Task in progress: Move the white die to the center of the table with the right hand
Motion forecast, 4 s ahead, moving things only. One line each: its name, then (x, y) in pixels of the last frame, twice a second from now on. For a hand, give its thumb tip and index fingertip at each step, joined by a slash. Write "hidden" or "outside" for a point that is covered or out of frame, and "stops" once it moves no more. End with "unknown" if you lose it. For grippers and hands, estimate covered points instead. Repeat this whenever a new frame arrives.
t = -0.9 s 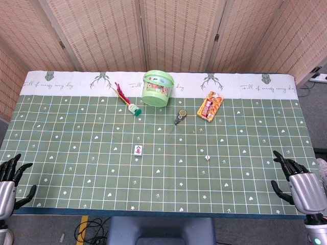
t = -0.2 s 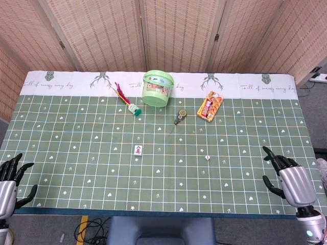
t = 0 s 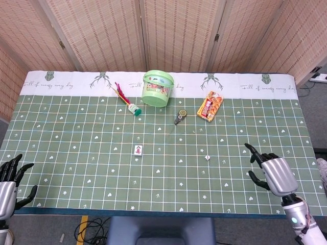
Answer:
white die: (207, 158) (207, 158) (207, 158) (207, 158) (207, 158) (211, 156) (204, 148) (187, 143) (177, 141)
left robot hand: (36, 186)/(34, 164) (33, 188)/(30, 166) (32, 189)/(29, 168) (31, 189)/(28, 168) (29, 189)/(26, 168) (29, 189)/(26, 168) (29, 189)/(27, 168) (29, 189)/(26, 168) (32, 188)/(29, 166)
right robot hand: (250, 171)/(245, 144) (220, 162)/(213, 146) (213, 162)/(207, 150) (209, 162)/(206, 153) (207, 162)/(205, 155) (210, 160)/(209, 153) (216, 146)/(215, 125) (230, 145)/(228, 117) (255, 159)/(255, 130)

